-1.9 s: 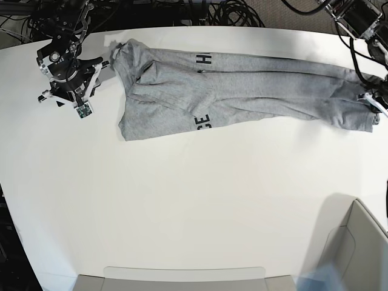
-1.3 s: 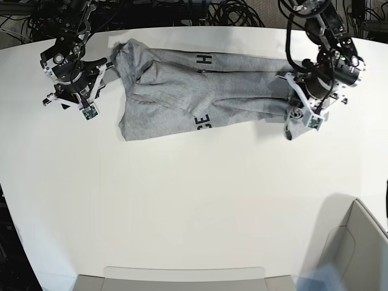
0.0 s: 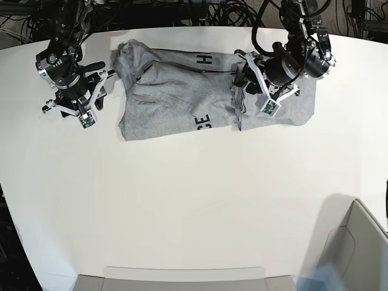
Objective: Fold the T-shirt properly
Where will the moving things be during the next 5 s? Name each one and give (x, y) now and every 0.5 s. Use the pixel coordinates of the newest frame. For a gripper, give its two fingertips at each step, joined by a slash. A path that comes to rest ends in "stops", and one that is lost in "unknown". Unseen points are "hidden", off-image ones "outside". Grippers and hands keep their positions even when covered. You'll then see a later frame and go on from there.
grey printed T-shirt: (215, 91) (215, 91) (215, 91) (215, 91) (215, 91) (192, 100) (173, 109) (190, 106) (200, 105) stops
robot's left gripper: (246, 87)/(236, 79) (250, 86)/(241, 79) (249, 85)/(240, 79) (249, 85)/(240, 78) (249, 82)/(240, 75) (250, 82)/(241, 75) (264, 79)/(255, 73) (290, 73)/(281, 67) (290, 73)/(281, 68) (290, 73)/(281, 67) (289, 68)/(280, 62)
robot's right gripper: (98, 108)/(84, 114) (112, 103)/(95, 108) (126, 95)/(112, 97) (151, 93)/(140, 95) (168, 88)/(157, 91) (133, 102)/(131, 102) (123, 121)/(121, 121) (183, 100)/(181, 100) (207, 105)/(204, 106) (225, 97)/(211, 104) (230, 107)/(220, 120)

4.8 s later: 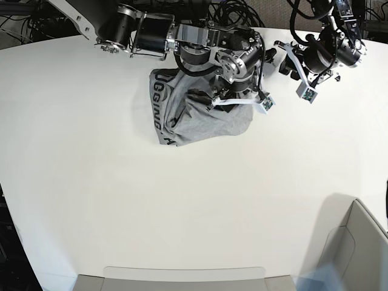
grey printed T-shirt: (201, 104) (198, 108) (196, 110) (195, 110) (195, 110) (195, 110) (195, 110) (196, 110) (196, 110) (197, 112) (200, 116)
robot's right gripper: (237, 97)/(224, 109) (230, 120)/(221, 134) (258, 96)/(250, 112) (233, 108)/(230, 110) (196, 112)/(196, 112) (190, 115)/(190, 115) (205, 155)/(205, 155) (230, 168)/(230, 168) (188, 121)/(188, 121) (193, 129)/(193, 129) (221, 168)/(221, 168)

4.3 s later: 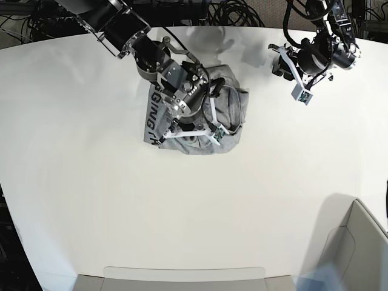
grey printed T-shirt: (196, 110) (199, 115) (202, 119) (204, 122) stops
robot's right gripper: (187, 123)/(187, 124) (215, 155)/(215, 155) (227, 179)/(227, 179) (244, 177)/(244, 177) (227, 119)/(227, 119) (222, 101)/(221, 102) (230, 85)/(222, 95) (233, 91)/(226, 101) (236, 94)/(229, 104) (238, 89)/(231, 100) (235, 92)/(229, 102)

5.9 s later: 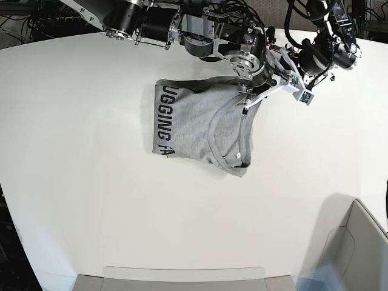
grey printed T-shirt: (206, 122) (206, 122) (206, 122) (212, 125) (217, 127) (220, 131) (214, 139) (217, 141) (247, 146) (305, 144) (304, 142)
robot's left gripper: (284, 73)/(275, 68) (283, 72)/(274, 67) (275, 85)/(270, 82) (211, 105)/(211, 105) (186, 72)/(185, 72) (231, 115)/(231, 115) (255, 155)/(255, 155) (195, 136)/(195, 136) (251, 129)/(251, 129) (294, 139)/(294, 139) (298, 65)/(298, 65)
robot's right gripper: (258, 95)/(258, 96) (257, 94)/(256, 95) (255, 129)/(249, 140) (173, 169)/(172, 170) (152, 156)/(152, 156) (178, 112)/(178, 113) (145, 137)/(144, 138) (99, 123)/(98, 123) (102, 118)/(101, 118) (109, 115)/(108, 116) (116, 54)/(115, 55)

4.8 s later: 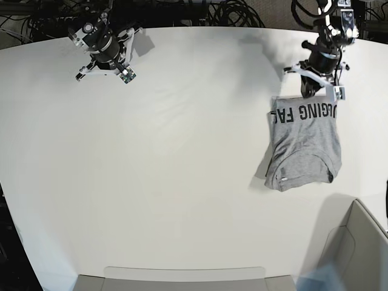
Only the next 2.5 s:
robot's left gripper: (299, 98)/(299, 98) (302, 26)/(301, 26) outside outside outside unknown
robot's right gripper: (120, 69)/(119, 70) (123, 22)/(122, 22) outside outside outside unknown

